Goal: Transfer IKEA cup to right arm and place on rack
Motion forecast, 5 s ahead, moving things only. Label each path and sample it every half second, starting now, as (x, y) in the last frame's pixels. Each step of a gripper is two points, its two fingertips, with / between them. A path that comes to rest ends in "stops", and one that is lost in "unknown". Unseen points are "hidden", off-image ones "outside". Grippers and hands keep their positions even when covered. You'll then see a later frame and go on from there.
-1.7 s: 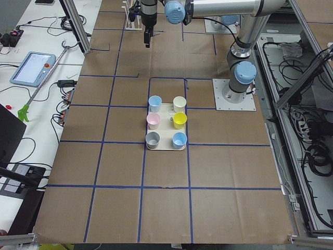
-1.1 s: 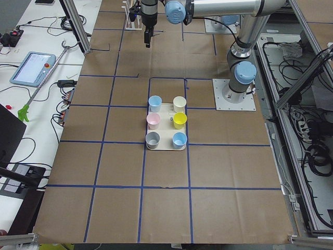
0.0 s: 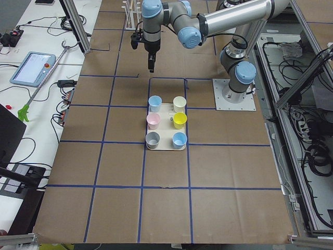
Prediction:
light blue cup: (155, 104) (155, 104) (155, 104) (155, 104) (154, 103) (153, 103) (150, 98) (141, 85) (133, 72) (124, 53) (120, 37)
robot's left gripper: (152, 72)/(154, 60) (155, 89)/(156, 77) (156, 99)/(157, 87) (155, 103)/(156, 91) (156, 103)/(157, 95) (156, 99)/(156, 99) (153, 95)/(153, 95) (146, 80)/(146, 79) (137, 65)/(137, 65) (123, 49)/(124, 49) (126, 32)/(127, 31)
robot's right gripper: outside outside outside outside (153, 3)/(156, 3) (154, 5)/(158, 8) (154, 3)/(158, 8) (154, 3)/(158, 8) (154, 3)/(158, 8) (153, 2)/(158, 8) (156, 2)/(160, 11)

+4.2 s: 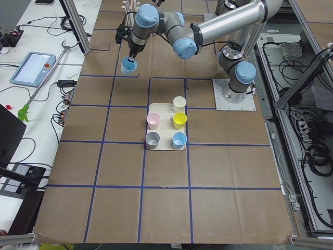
light blue cup: (129, 66) (119, 42) (123, 35) (128, 30) (133, 28) (137, 26) (141, 25) stops
robot's left gripper: (130, 60)/(130, 59) (123, 39)/(123, 39) (129, 30)/(129, 30) (133, 31)/(133, 30) (143, 24)/(144, 24) (148, 23)/(148, 22) stops
robot's right gripper: (153, 3)/(158, 7) (154, 2)/(158, 9) (157, 1)/(162, 11) (157, 3)/(162, 13) (150, 3)/(155, 14) (142, 6)/(148, 17) (141, 12)/(148, 22) (139, 16)/(146, 26) (136, 19)/(143, 29) (135, 22)/(142, 30) (136, 24)/(142, 30)

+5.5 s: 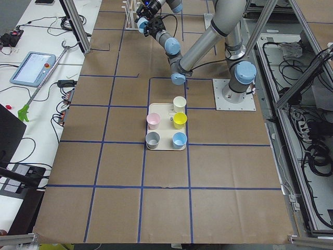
light blue cup: (143, 25) (138, 18) (134, 10) (129, 3) hidden hidden (122, 2) (124, 6) (125, 9) (125, 12) (125, 12)
robot's left gripper: (144, 25)/(150, 21) (139, 31)/(151, 23) (135, 42)/(145, 33) (121, 55)/(127, 43) (118, 53)/(120, 41) (131, 49)/(132, 37) (151, 49)/(150, 37) (165, 64)/(164, 52) (173, 84)/(172, 72) (179, 90)/(178, 78) (182, 99)/(181, 87)
robot's right gripper: (136, 24)/(142, 30) (135, 22)/(140, 29) (129, 14)/(134, 20) (123, 1)/(125, 4) outside outside (116, 2)/outside (120, 7)/(120, 2) (120, 5)/outside (120, 1)/outside (124, 1)/outside

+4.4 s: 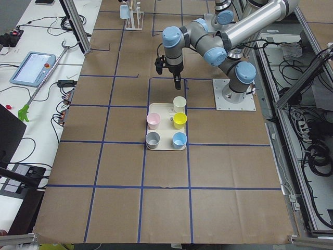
cream cup: (180, 104) (180, 104) (180, 104) (180, 104) (173, 102) (166, 99) (157, 90) (143, 72) (132, 60) (121, 49) (120, 43)
robot's left gripper: (178, 89)/(177, 76) (181, 97)/(181, 85) (182, 103)/(181, 92) (182, 104)/(182, 94) (183, 102)/(183, 100) (173, 98)/(173, 98) (155, 79)/(155, 79) (139, 63)/(139, 63) (124, 48)/(125, 47) (124, 43)/(125, 42) (125, 40)/(126, 40)
robot's right gripper: (119, 2)/outside outside (128, 4)/outside (129, 6)/(133, 5) (130, 9)/(135, 10) (130, 9)/(136, 10) (131, 10)/(137, 12) (135, 13)/(141, 17) (139, 14)/(145, 18) stops

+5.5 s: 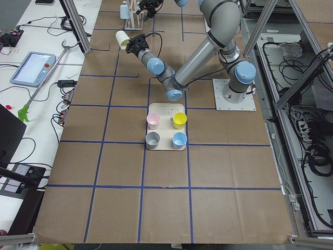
cream cup: (123, 40) (129, 37) (134, 34) stops
robot's left gripper: (129, 40)/(129, 40) (135, 34)/(135, 34) (140, 33)/(140, 33) (140, 33)/(140, 33) (140, 33)/(140, 33) (140, 33)/(140, 33) (140, 33)/(140, 33) (140, 33)/(140, 33) (140, 34)/(140, 34) (134, 34)/(139, 31) (131, 36)/(142, 29)
robot's right gripper: (138, 15)/(144, 21) (131, 18)/(138, 25) (130, 21)/(136, 29) (131, 22)/(137, 30) (131, 23)/(138, 31) (132, 26)/(139, 34) (131, 29)/(138, 37) (129, 31)/(137, 38) stops

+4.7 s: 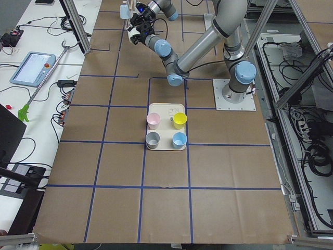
cream cup: (134, 34) (134, 35) (133, 32) (130, 24) (127, 16) (125, 12) hidden hidden hidden hidden (126, 1)
robot's left gripper: (133, 34)/(140, 30) (131, 37)/(142, 30) (132, 45)/(143, 37) (128, 46)/(139, 37) (115, 43)/(125, 32) (116, 42)/(122, 31) (136, 47)/(137, 36) (145, 49)/(145, 38) (147, 48)/(148, 38) stops
robot's right gripper: (130, 32)/(135, 38) (130, 32)/(135, 38) (129, 31)/(134, 36) (125, 24)/(130, 30) (121, 11)/(125, 16) outside outside outside outside outside outside

